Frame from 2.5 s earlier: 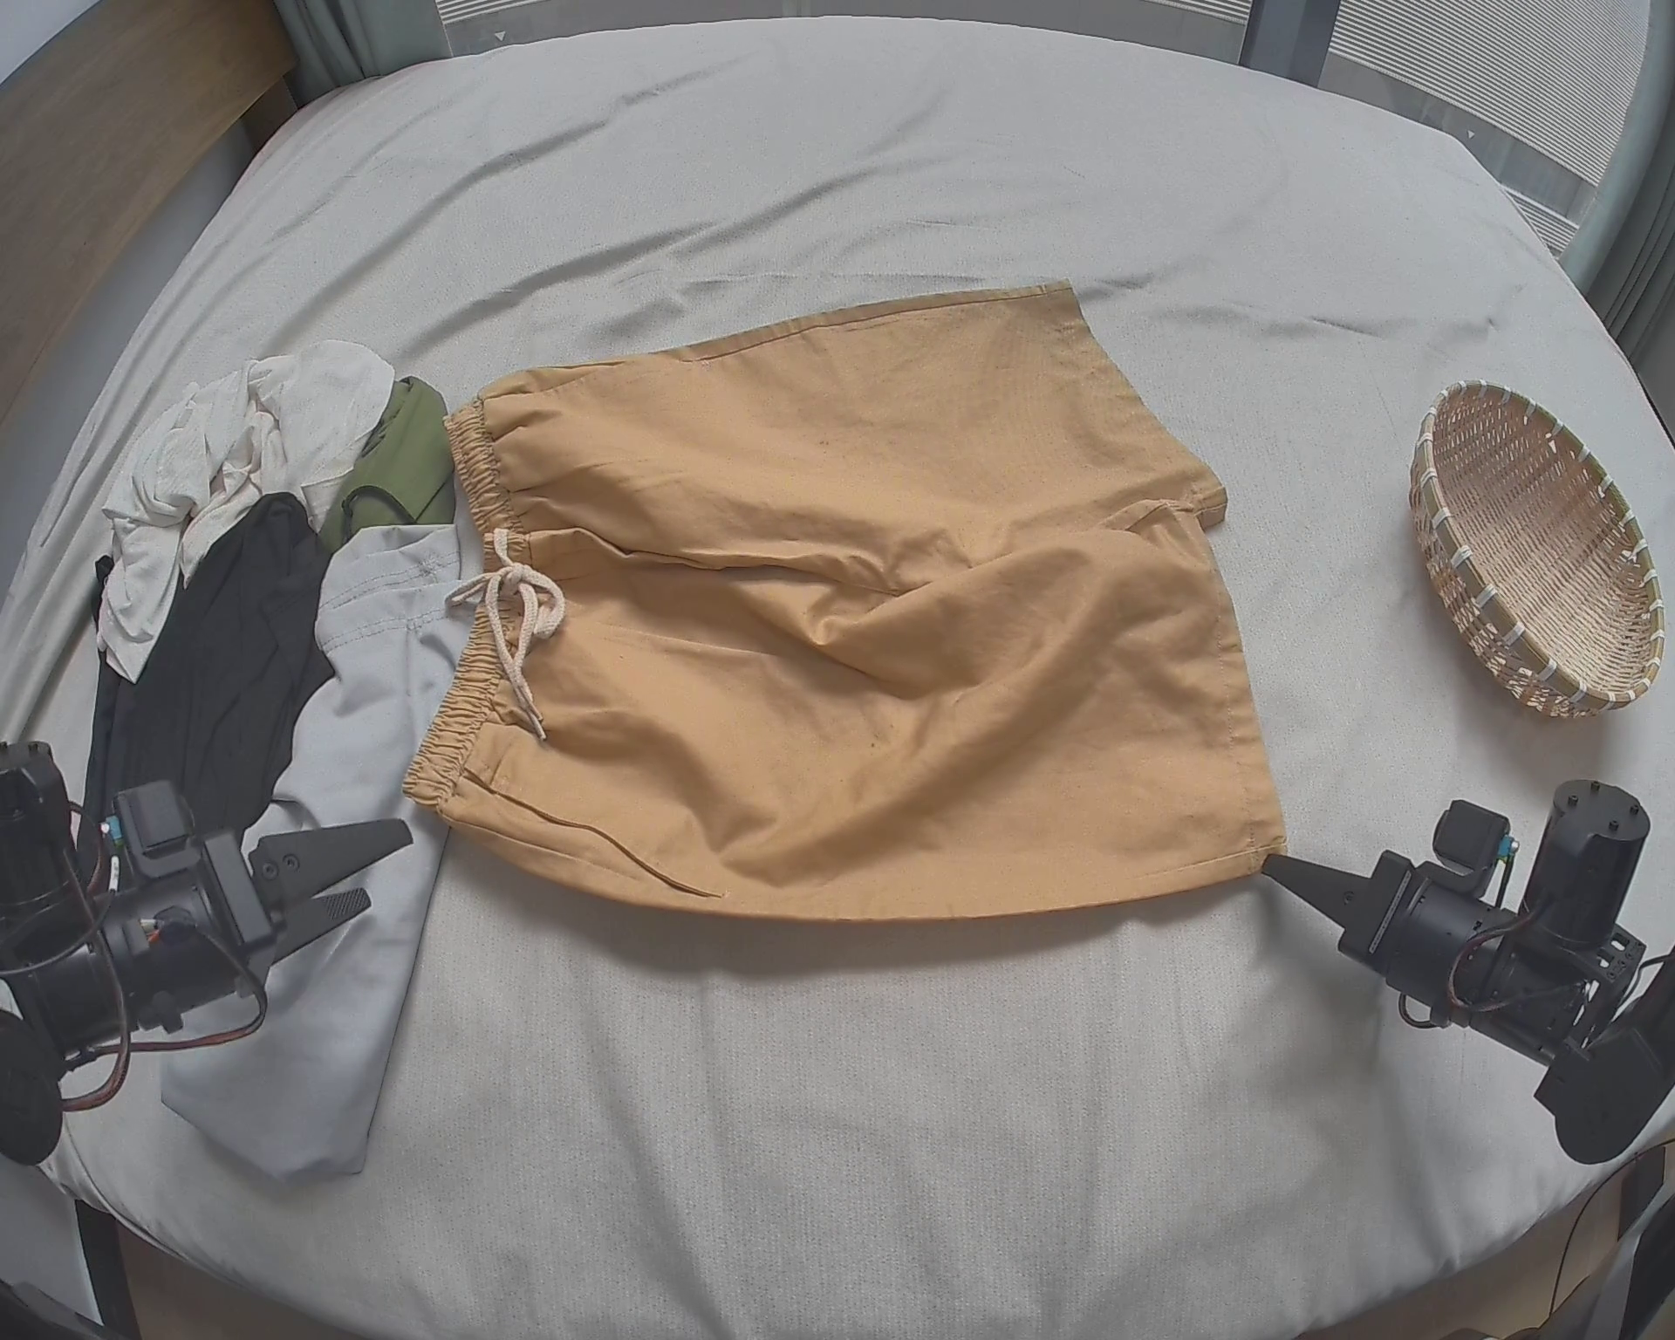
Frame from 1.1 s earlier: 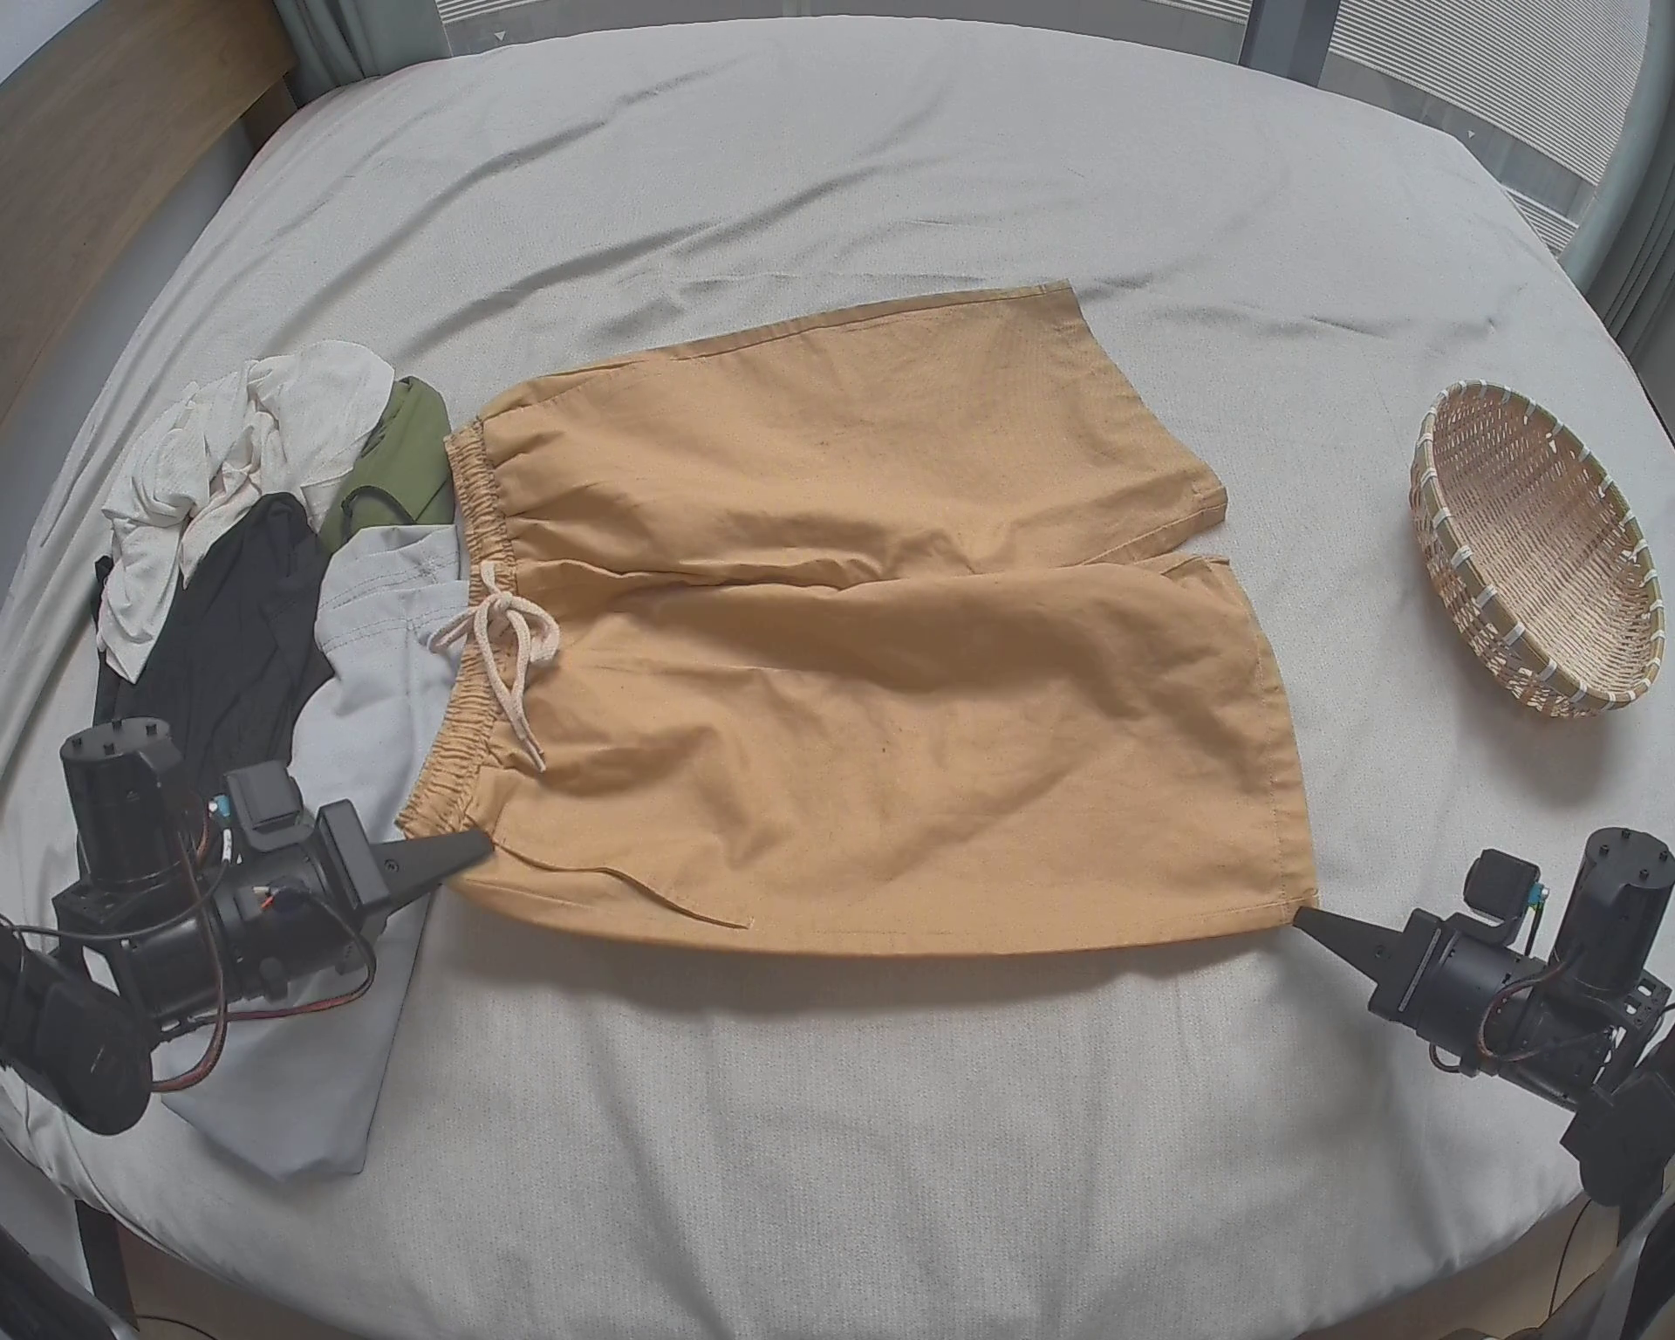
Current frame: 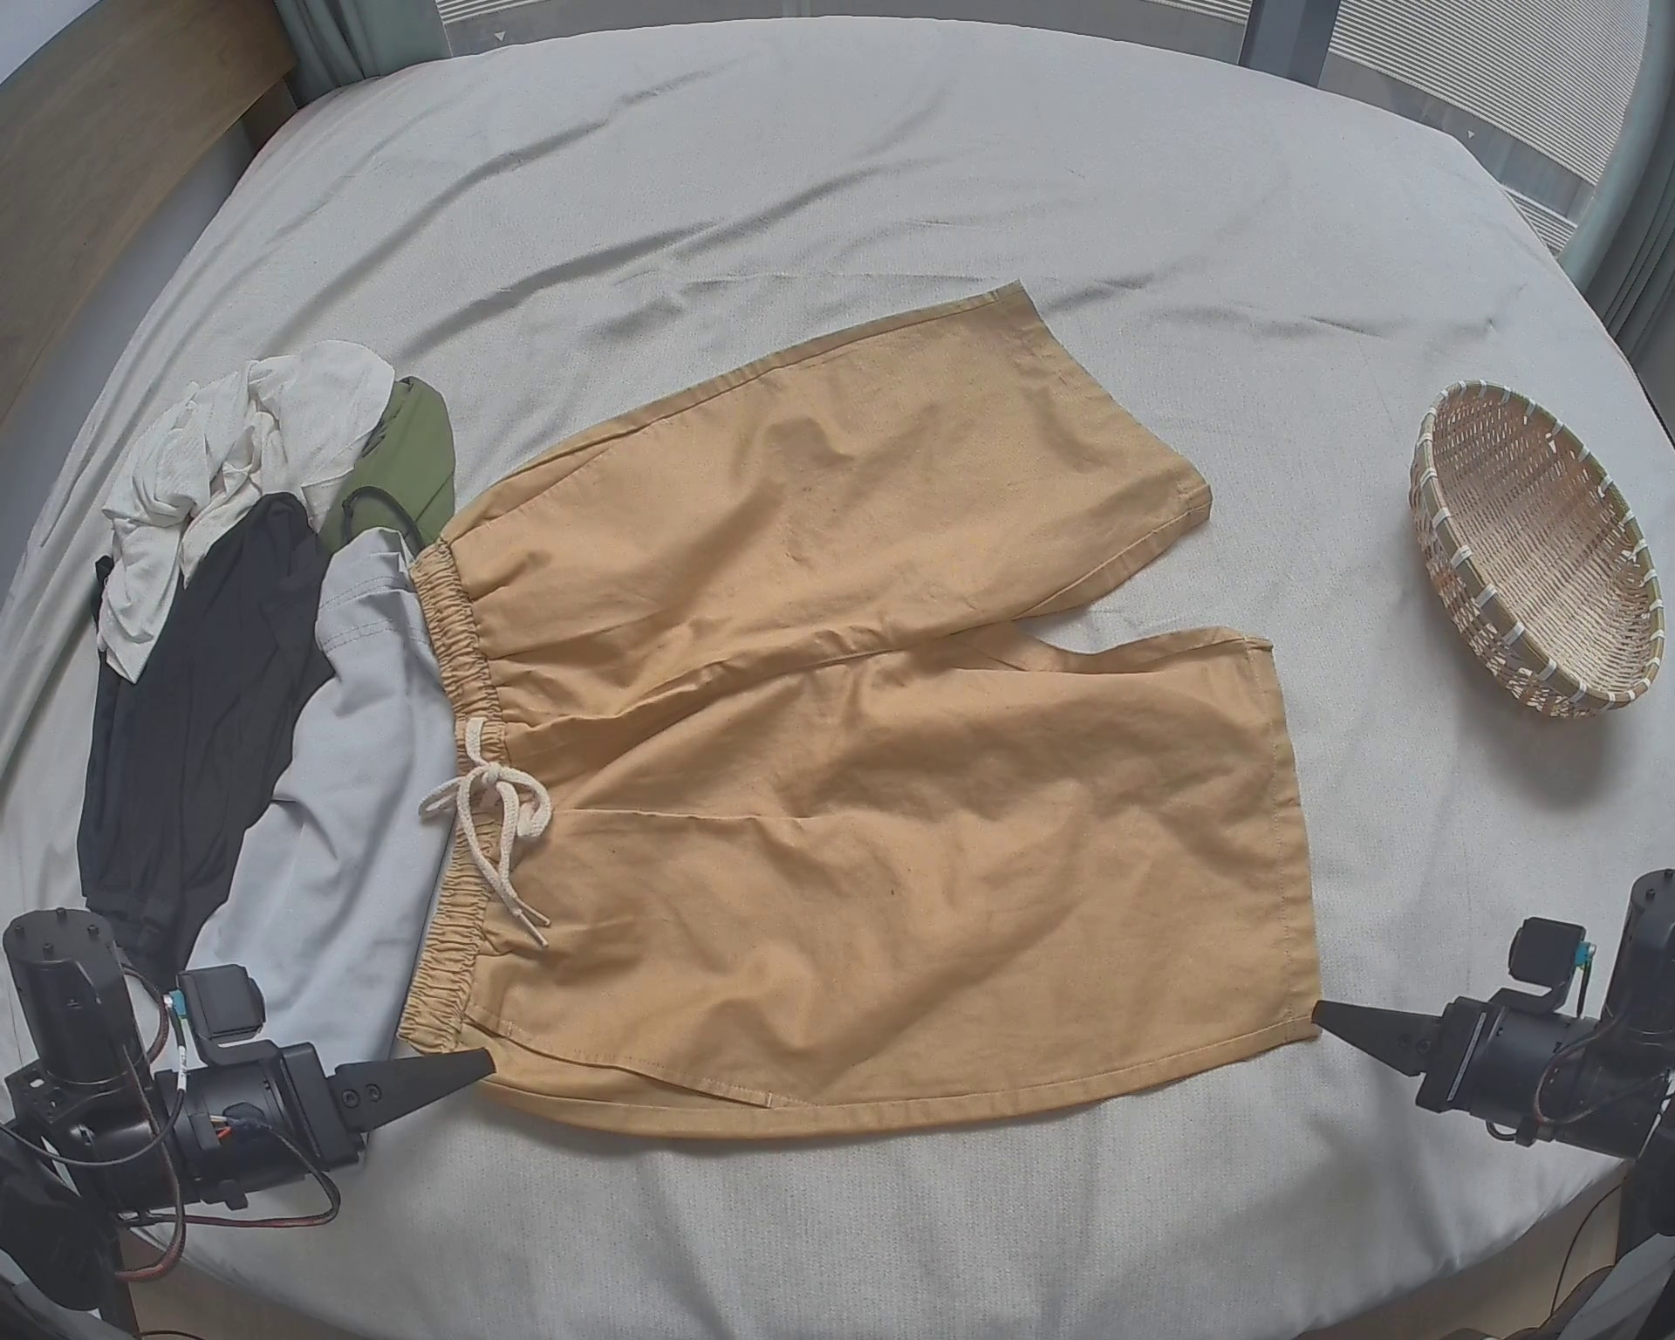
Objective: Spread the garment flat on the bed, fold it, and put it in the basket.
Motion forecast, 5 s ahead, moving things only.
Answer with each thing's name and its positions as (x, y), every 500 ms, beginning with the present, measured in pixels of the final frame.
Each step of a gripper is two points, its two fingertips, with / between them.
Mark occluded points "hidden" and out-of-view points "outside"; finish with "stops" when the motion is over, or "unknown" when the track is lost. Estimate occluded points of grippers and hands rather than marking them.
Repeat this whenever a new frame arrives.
tan drawstring shorts: (858, 754) (858, 754) (858, 754) (858, 754) (860, 757) (867, 771) (866, 786) (851, 801) (836, 815) (832, 806) (845, 759)
robot's left gripper: (438, 1078)/(486, 1061) (440, 1055)/(497, 1031) (472, 1040)/(476, 1039) (470, 1043)/(474, 1041) (472, 1054)/(476, 1052) (473, 1067)/(477, 1066) (488, 1210)/(493, 1210) outside (433, 1234)/(437, 1238) (426, 1068)/(430, 1070) (344, 1024)/(348, 1024)
robot's right gripper: (1325, 995)/(1379, 1001) (1331, 981)/(1392, 989) (1320, 972)/(1383, 983) (1246, 983)/(1318, 989) (1264, 1007)/(1284, 1008) (1294, 1004)/(1298, 1005) (1334, 1088)/(1338, 1088) (1396, 1167)/(1400, 1165) (1467, 986)/(1470, 985) (1499, 625)/(1501, 629) (1445, 440)/(1448, 446)

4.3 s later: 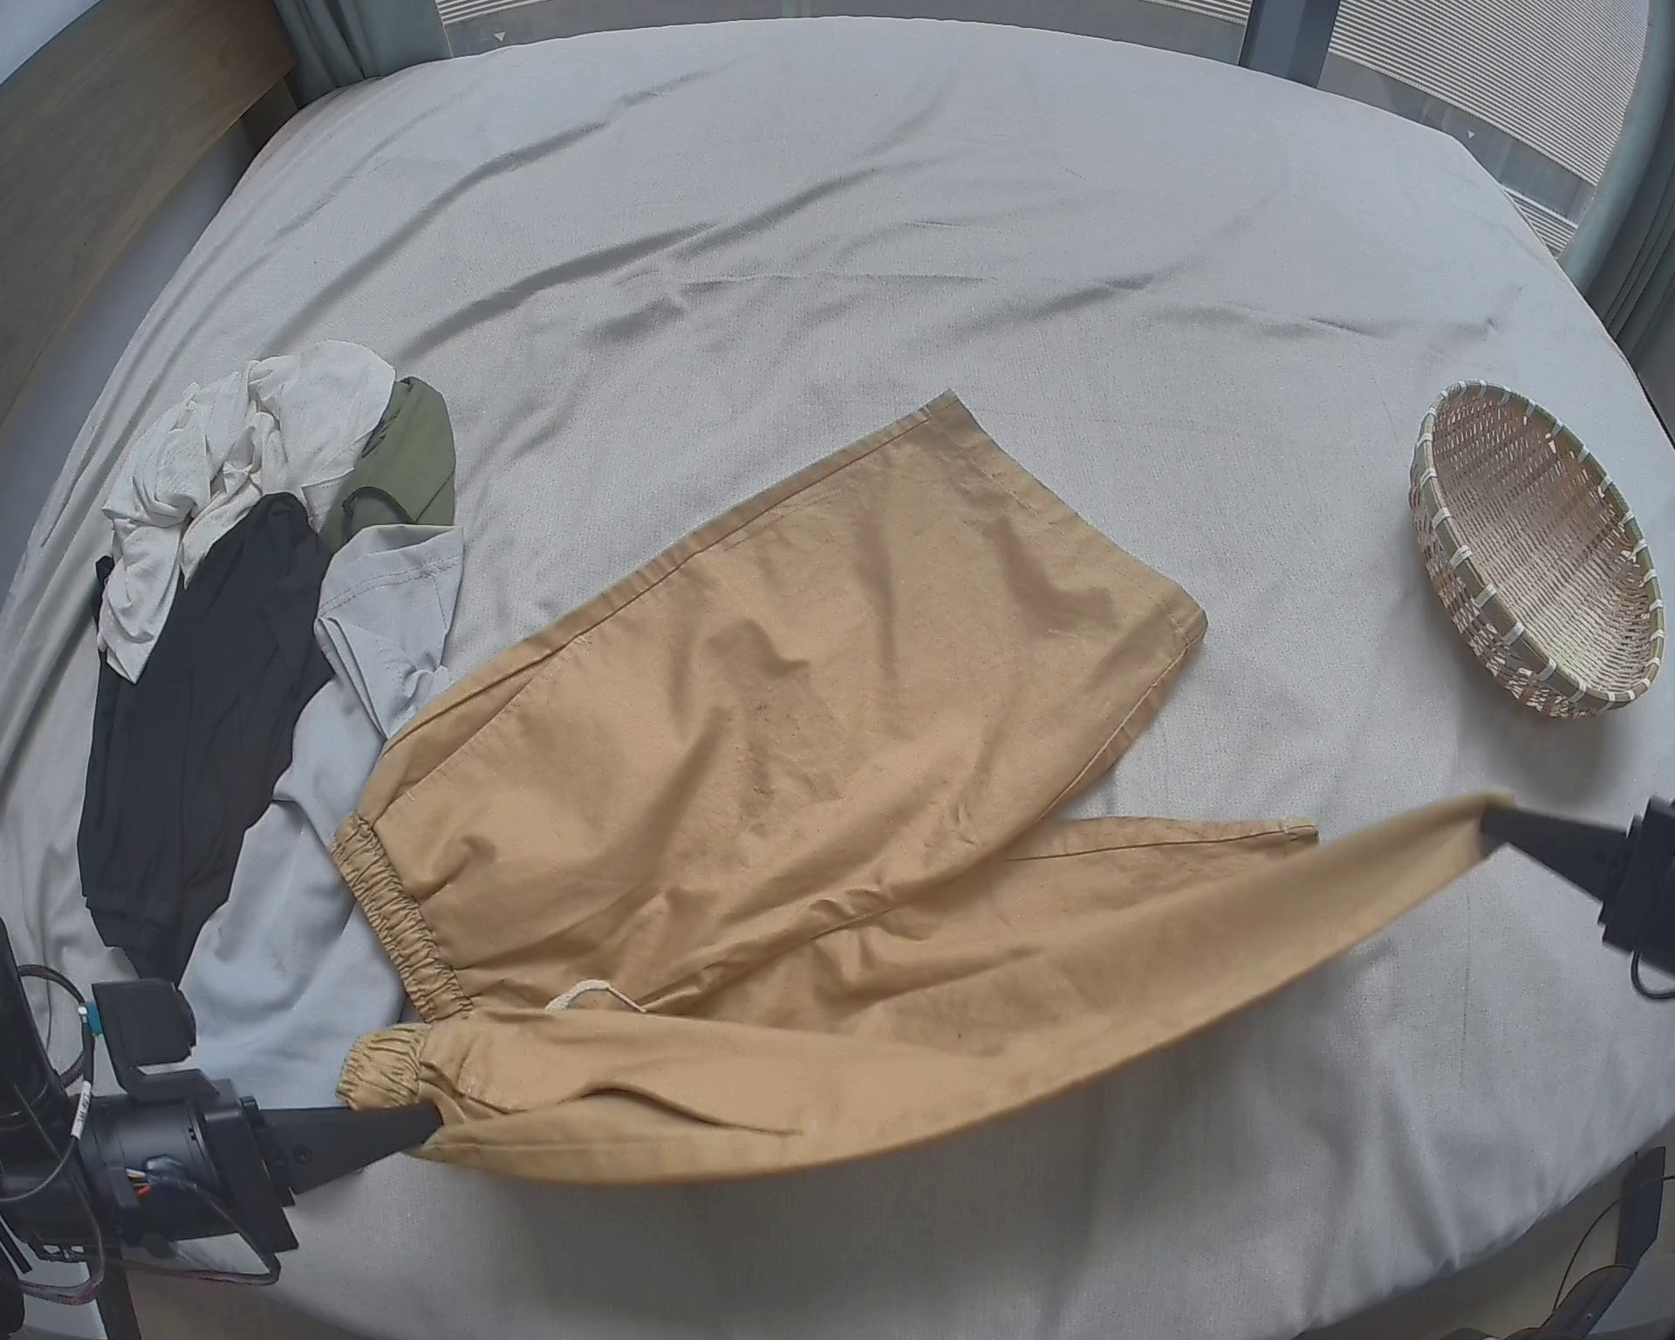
tan drawstring shorts: (827, 824) (840, 778) (832, 775) (810, 803) (800, 815) (799, 817) (798, 819) (792, 813) (786, 807) (796, 783) (809, 744)
robot's left gripper: (427, 1104)/(432, 1105) (378, 1030)/(382, 1031) (331, 1049)/(334, 1050) (336, 1076)/(339, 1077) (339, 1088)/(343, 1089) (341, 1094)/(345, 1095) (339, 1096)/(342, 1098) (334, 1094)/(337, 1096) (335, 1097)/(338, 1099) (328, 1073)/(331, 1074) (324, 998)/(326, 997)
robot's right gripper: (1502, 768)/(1504, 770) (1471, 481)/(1474, 486) (1401, 393)/(1402, 395) (1327, 714)/(1330, 715) (1267, 901)/(1269, 902) (1204, 902)/(1283, 906) (1165, 872)/(1248, 878) (1168, 913)/(1189, 913) (1219, 818)/(1224, 820) (1268, 483)/(1271, 487) (1234, 365)/(1238, 370)

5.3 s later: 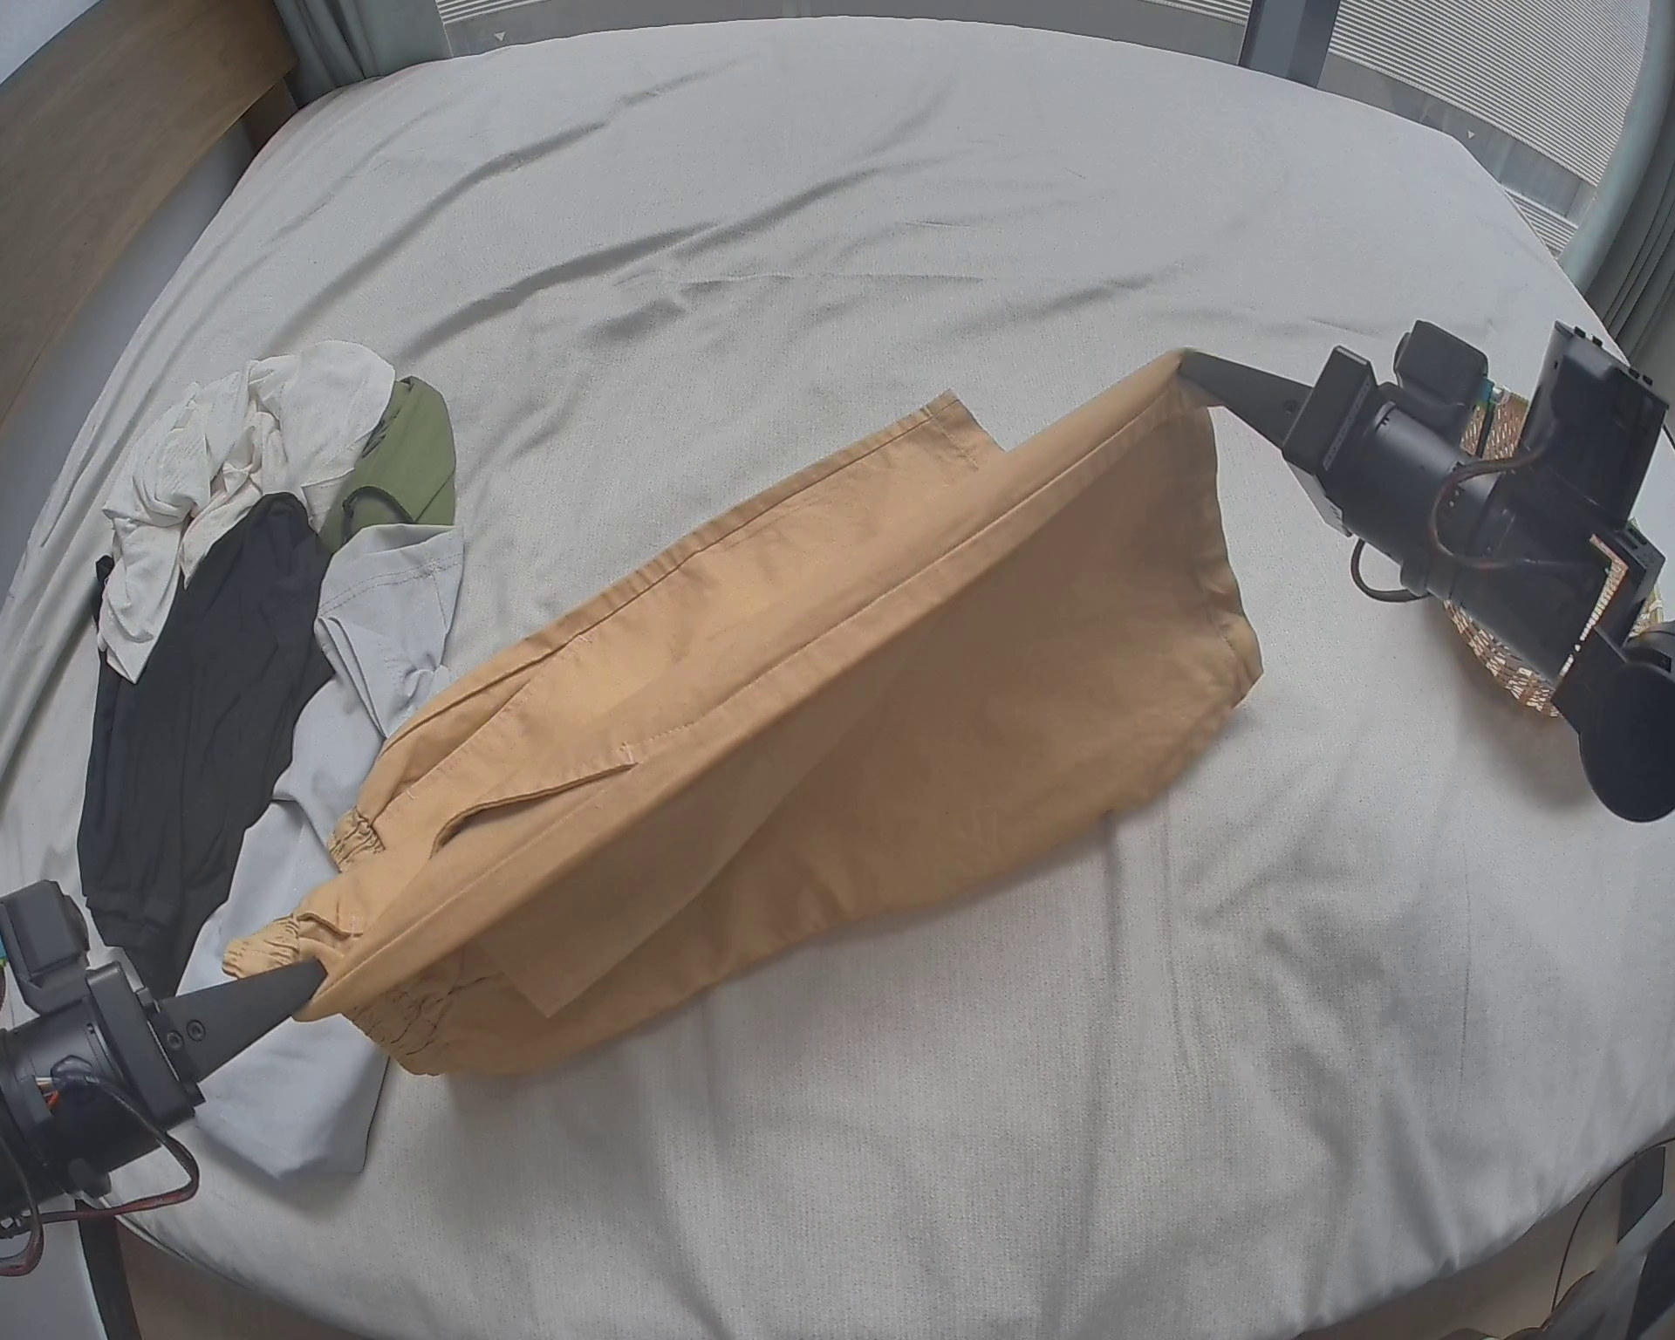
tan drawstring shorts: (798, 733) (792, 722) (778, 722) (769, 733) (769, 733) (769, 733) (769, 733) (769, 733) (841, 755) (974, 798) (1019, 822)
robot's left gripper: (313, 973)/(315, 970) (318, 938)/(320, 933) (305, 869)/(307, 863) (305, 893)/(347, 796) (303, 922)/(330, 830) (289, 951)/(299, 871) (286, 952)/(294, 874) (286, 956)/(295, 879) (303, 1000)/(318, 931) (328, 1024)/(345, 962) (387, 1005)/(421, 947)
robot's right gripper: (1198, 337)/(1202, 342) (1160, 306)/(1165, 312) (1108, 313)/(1113, 318) (1060, 295)/(1135, 367) (1138, 552)/(1212, 607) (1152, 633)/(1228, 681) (1063, 609)/(1138, 656) (1078, 621)/(1088, 627) (1208, 627)/(1212, 630) (1420, 727)/(1423, 729) (1430, 783)/(1488, 822)

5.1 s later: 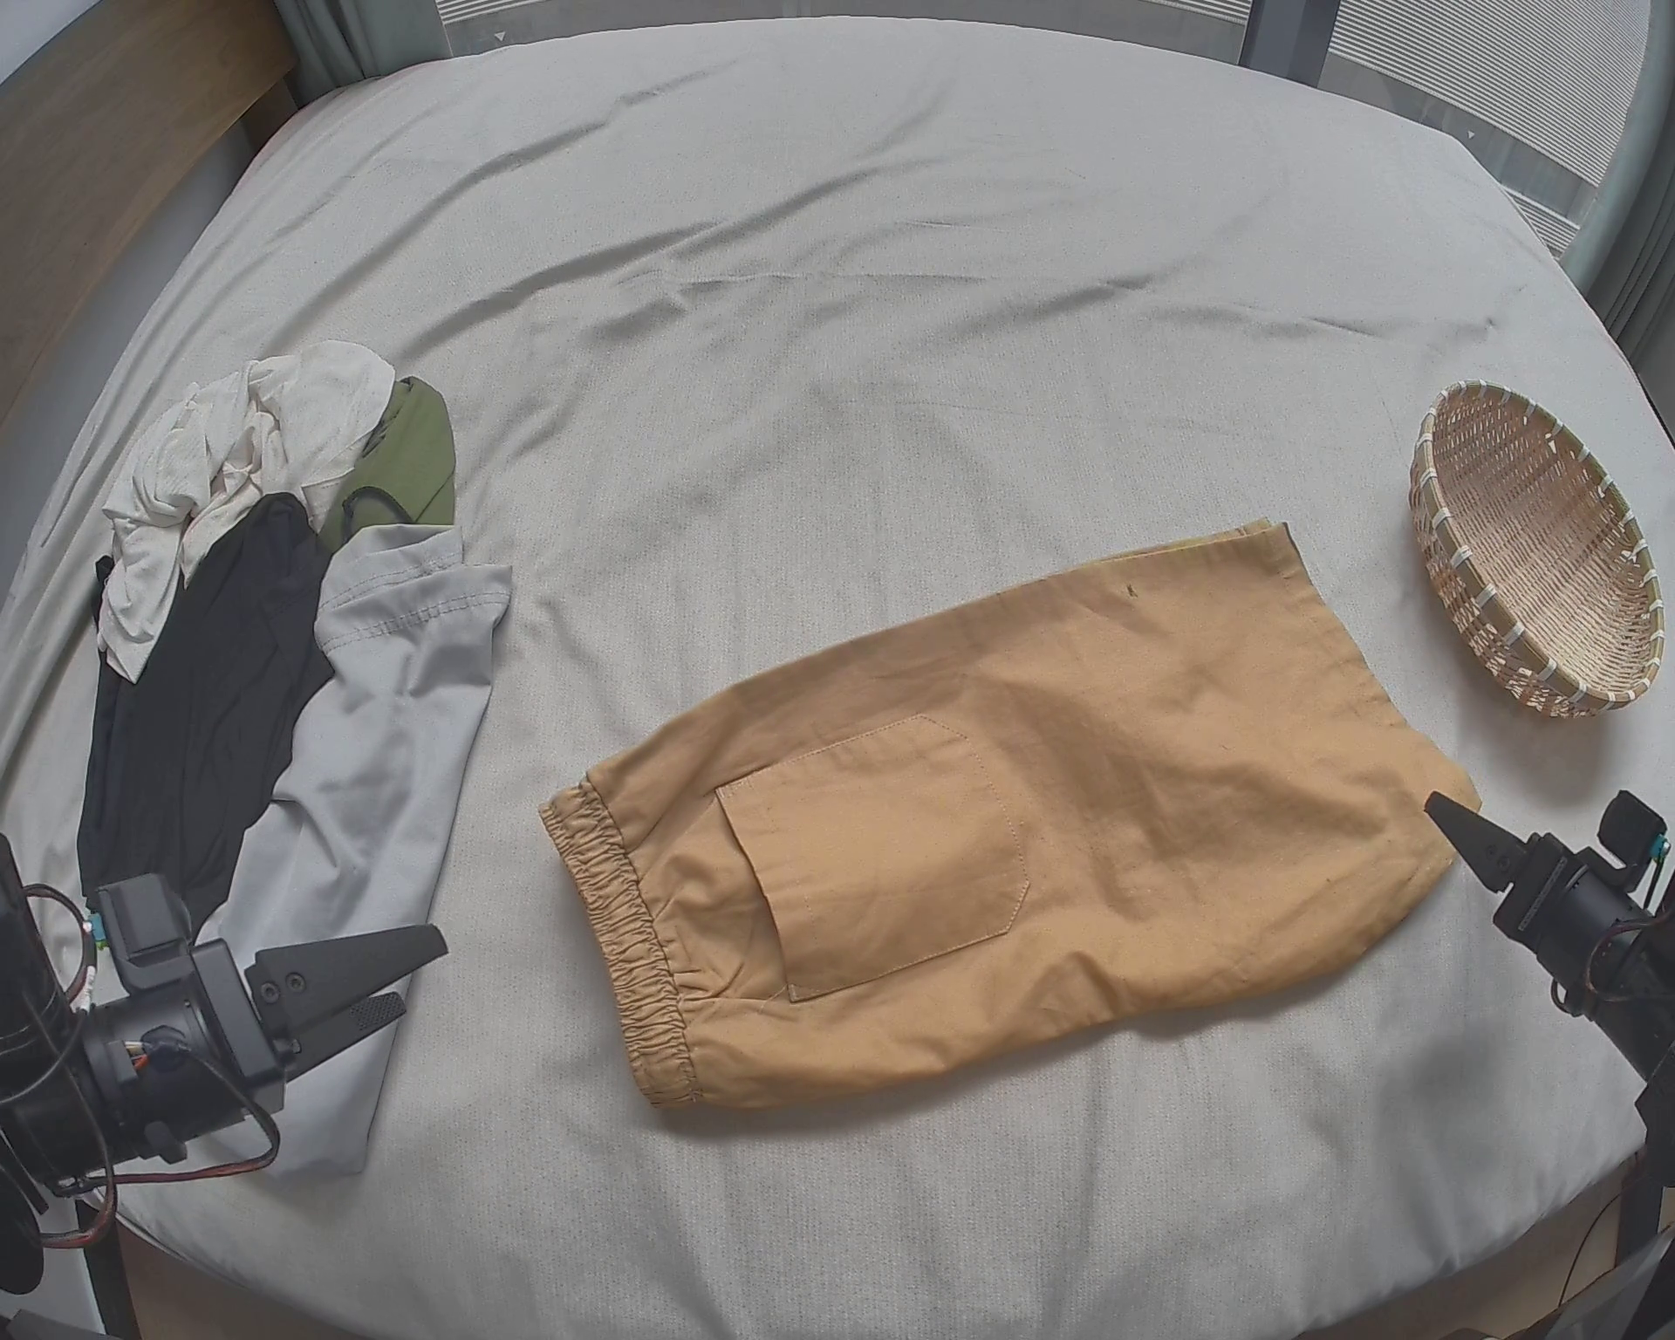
tan drawstring shorts: (1029, 827) (1029, 827) (1029, 827) (1029, 827) (1011, 836) (919, 877) (774, 881) (736, 857) (784, 847) (897, 837) (960, 848)
robot's left gripper: (400, 991)/(440, 935) (492, 992)/(562, 955) (582, 926)/(672, 900) (648, 927)/(728, 899) (678, 920)/(690, 914) (542, 990)/(553, 982) (346, 857)/(353, 845) (361, 828)/(368, 816) (537, 786)/(547, 774) (828, 716)/(847, 704) (984, 751)/(1023, 733)
robot's right gripper: (1449, 792)/(1507, 833) (1521, 777)/(1571, 826) (1521, 777)/(1571, 827) (1520, 776)/(1570, 826) (1520, 779)/(1570, 828) (1519, 779)/(1569, 829) (1517, 780)/(1567, 830) (1513, 784)/(1563, 833) (1511, 785)/(1561, 834) stops

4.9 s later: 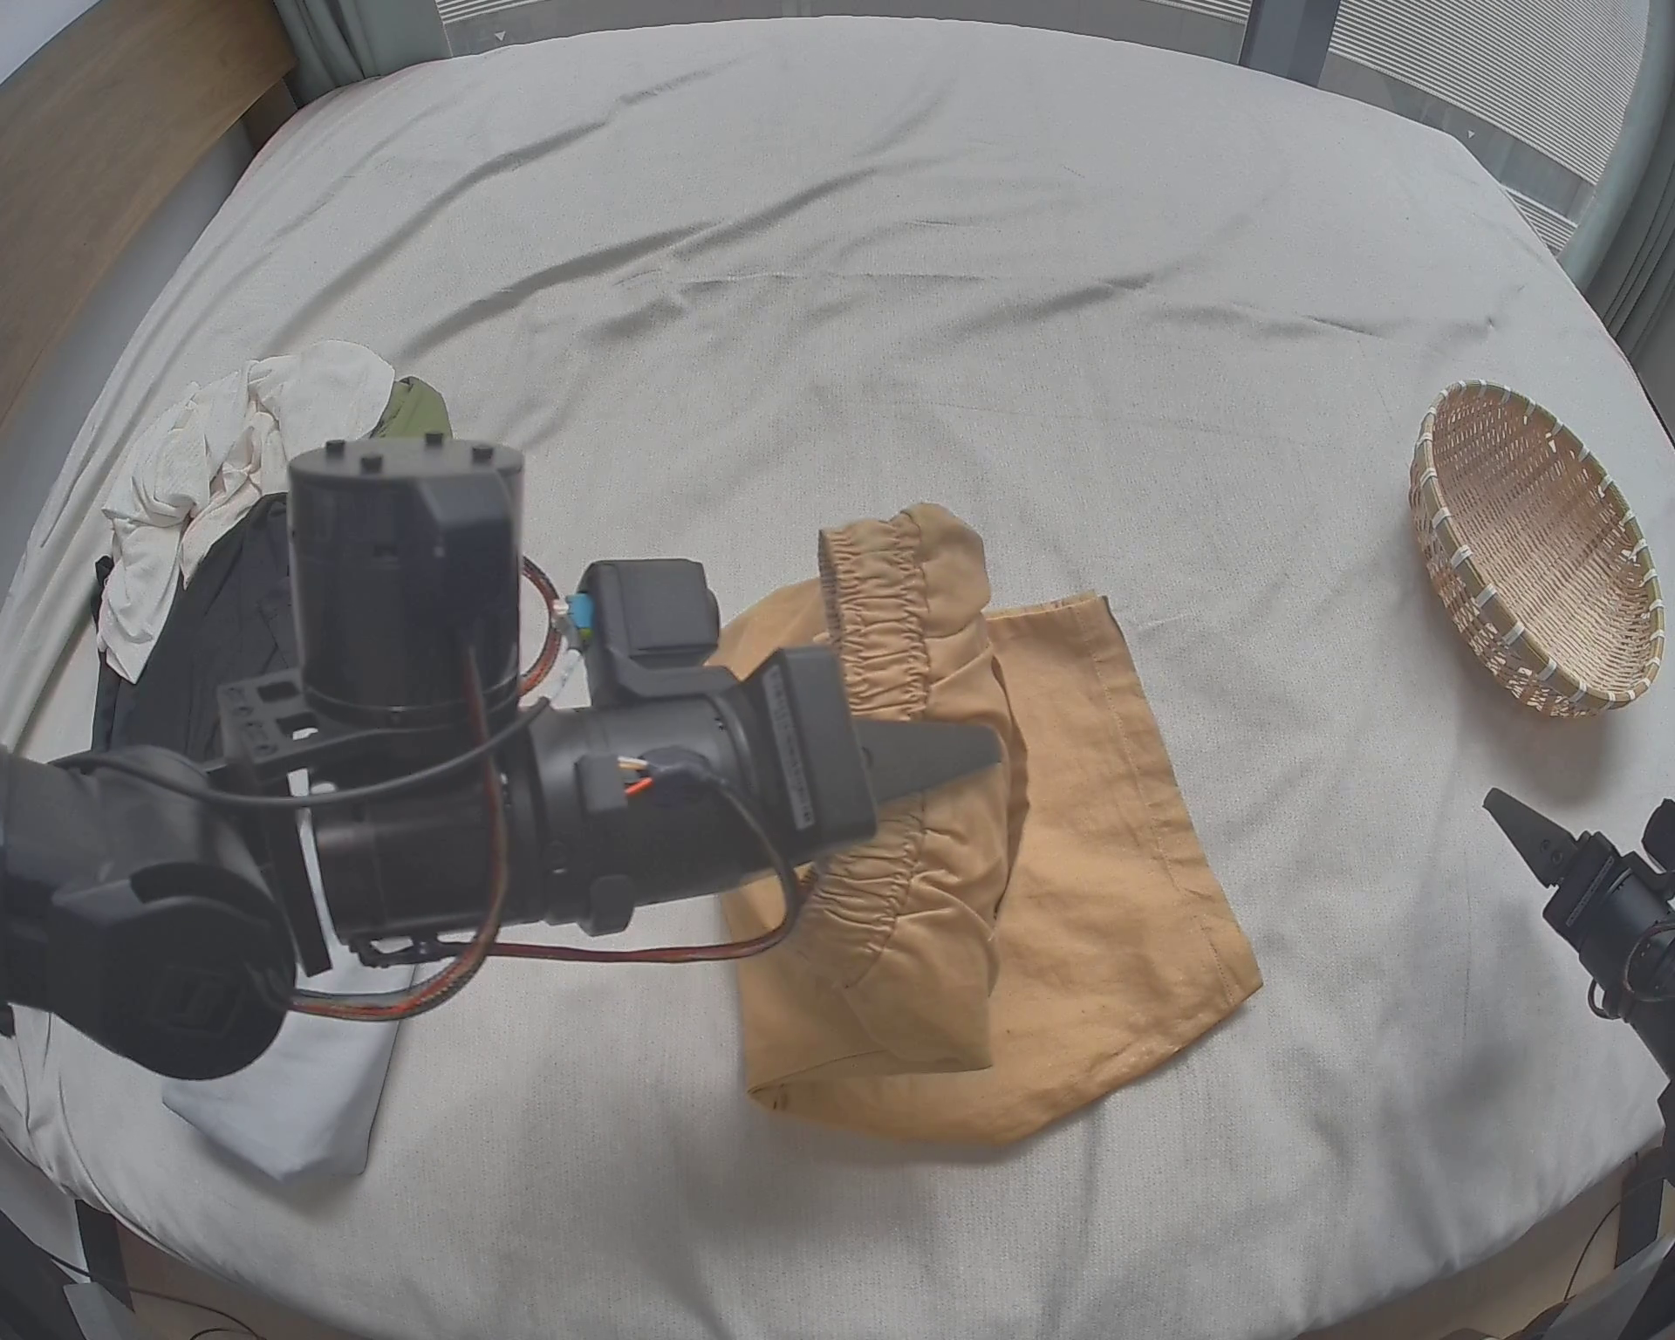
tan drawstring shorts: (958, 845) (969, 857) (974, 861) (974, 861) (974, 861) (997, 846) (1056, 808) (1146, 675) (1281, 529) (1473, 400) (1578, 412)
robot's left gripper: (980, 752)/(1002, 742) (946, 823)/(1107, 761) (698, 932)/(834, 890) (460, 944)/(534, 904) (405, 969)/(459, 937) (404, 992)/(458, 970) (407, 1011)/(460, 995) (409, 1024)/(464, 1012) (413, 1040)/(468, 1032) (416, 1059)/(471, 1057) (417, 1066)/(474, 1067)
robot's right gripper: (1500, 787)/(1549, 837) (1471, 796)/(1519, 841) (1361, 852)/(1407, 883) (1241, 911)/(1294, 929) (1120, 959)/(1183, 969) (1139, 930)/(1152, 933) (1231, 790)/(1239, 789) (1307, 592)/(1316, 590) (1395, 334)/(1407, 345) (1556, 240)/(1569, 254) (1652, 353)/(1665, 366)

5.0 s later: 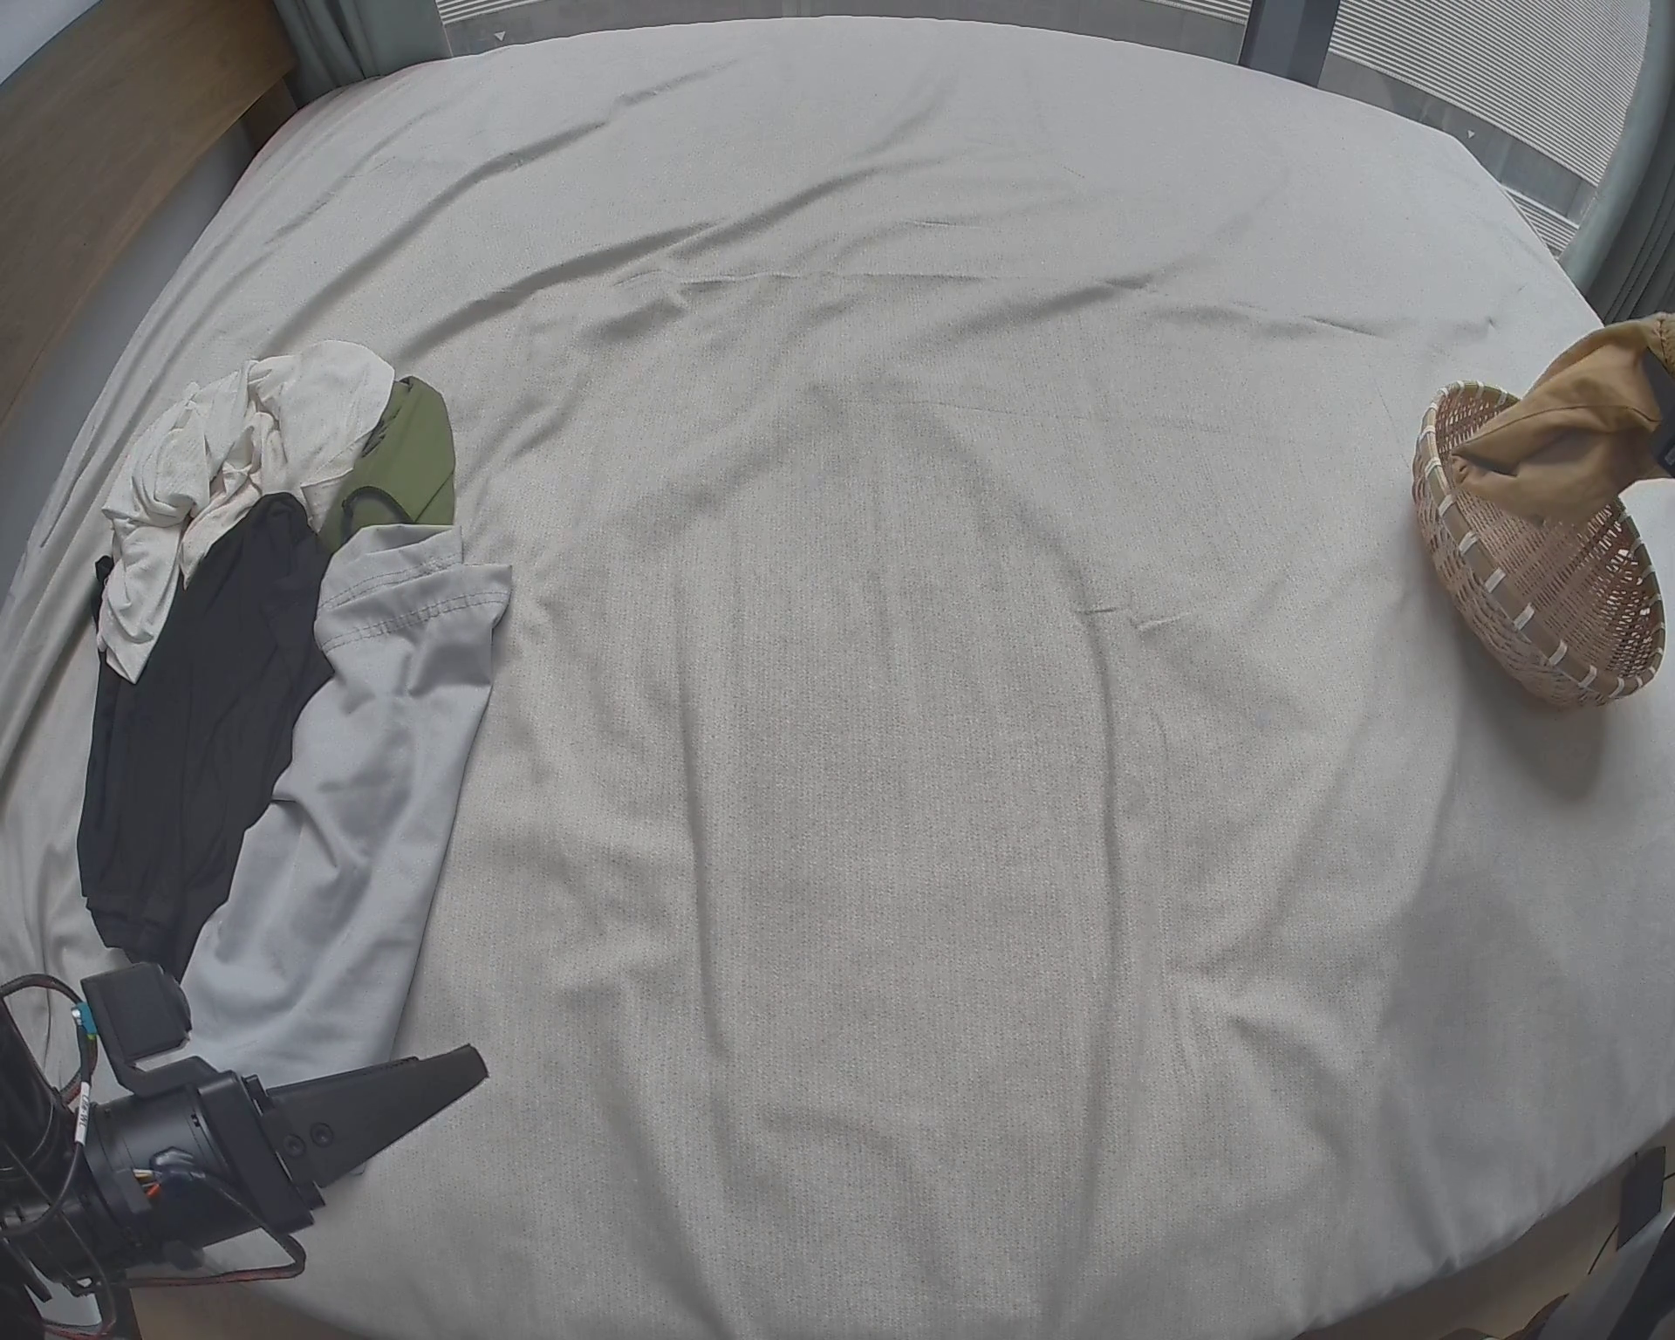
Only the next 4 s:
tan drawstring shorts: (1581, 419) (1570, 525) (1566, 557) (1576, 589) stops
robot's left gripper: (417, 1067)/(474, 1067) (417, 1072)/(472, 1076) (404, 1087)/(442, 1113) (317, 1148)/(289, 1243) (216, 1163)/(279, 1266) (74, 1106)/(175, 1159) (43, 1097)/(168, 1166) (43, 1099)/(163, 1163) (74, 1120)/(194, 1189)
robot's right gripper: (1651, 359)/(1664, 372) (1588, 490)/(1651, 540) (1572, 521)/(1642, 554) (1533, 873)/(1598, 829) (1548, 1117)/(1633, 1052) (1583, 1114)/(1673, 1046) stops

